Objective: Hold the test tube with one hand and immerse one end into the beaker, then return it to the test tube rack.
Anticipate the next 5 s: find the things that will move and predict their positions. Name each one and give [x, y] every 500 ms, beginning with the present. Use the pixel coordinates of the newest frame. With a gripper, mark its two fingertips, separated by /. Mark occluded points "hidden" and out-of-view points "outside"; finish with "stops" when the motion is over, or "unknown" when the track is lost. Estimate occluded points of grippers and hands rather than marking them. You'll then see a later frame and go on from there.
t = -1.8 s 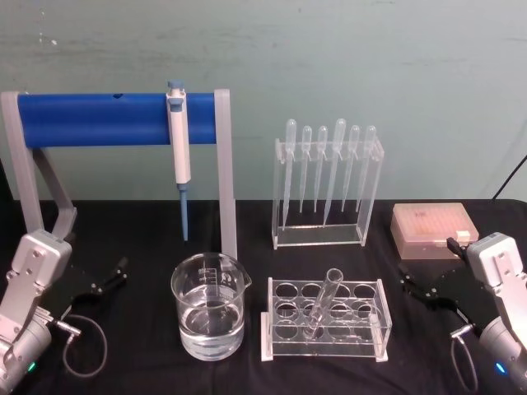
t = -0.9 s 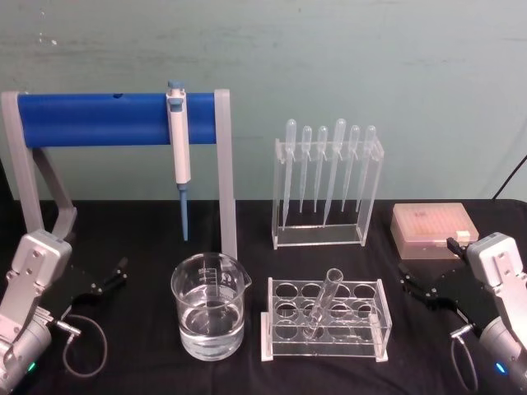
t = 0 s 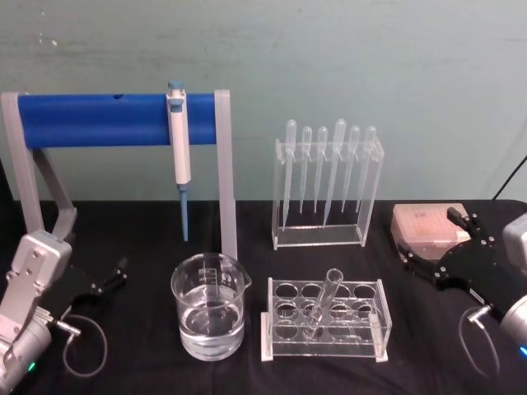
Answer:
clear glass test tube: [323, 304] [323, 304] [323, 304] [323, 304] [323, 304] [323, 304] [323, 304] [323, 298] [321, 270] [301, 237] [254, 219]
robot's right gripper: [402, 245]/[448, 214] [375, 312]/[405, 261] [333, 327]/[353, 272] [315, 313]/[334, 261] [310, 313]/[329, 262] [310, 308]/[326, 265] [316, 295]/[323, 276] [318, 291]/[323, 279] [316, 263]/[320, 251] [300, 219]/[303, 206] [238, 196]/[241, 182]

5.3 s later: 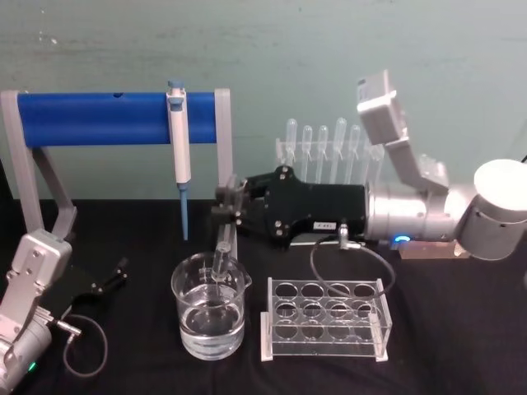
clear glass test tube: [227, 229] [222, 252] [220, 266] [219, 277] stops
robot's right gripper: [216, 212]/[219, 199] [211, 239]/[213, 226] [209, 255]/[212, 243] [207, 266]/[210, 254] stops

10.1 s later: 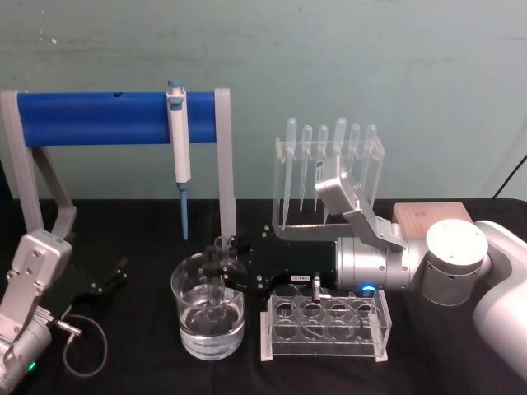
clear glass test tube: [218, 280] [218, 280] [218, 280] [218, 280] [217, 276] [219, 264] [225, 244] [237, 227] [266, 237] [299, 254] [326, 268]
robot's right gripper: [207, 268]/[210, 256] [207, 268]/[210, 256] [207, 268]/[210, 256] [207, 268]/[210, 256] [207, 268]/[209, 255] [208, 254]/[211, 241] [215, 231]/[217, 217] [225, 213]/[227, 199] [271, 214]/[274, 199] [311, 247]/[314, 232] [319, 259]/[322, 244]

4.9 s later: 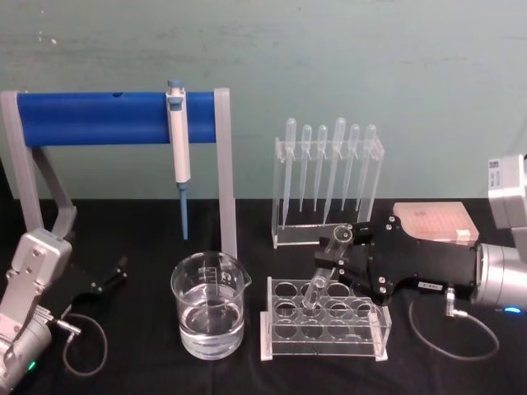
clear glass test tube: [326, 267] [327, 271] [326, 277] [327, 286] [326, 296] [323, 302] stops
robot's right gripper: [319, 258]/[322, 243] [320, 259]/[324, 245] [318, 264]/[321, 250] [320, 276]/[323, 262] [319, 286]/[322, 273] [317, 291]/[320, 278] [312, 298]/[320, 270] [309, 297]/[325, 244] [332, 239]/[364, 189] [372, 243]/[415, 216] [372, 252]/[417, 230]

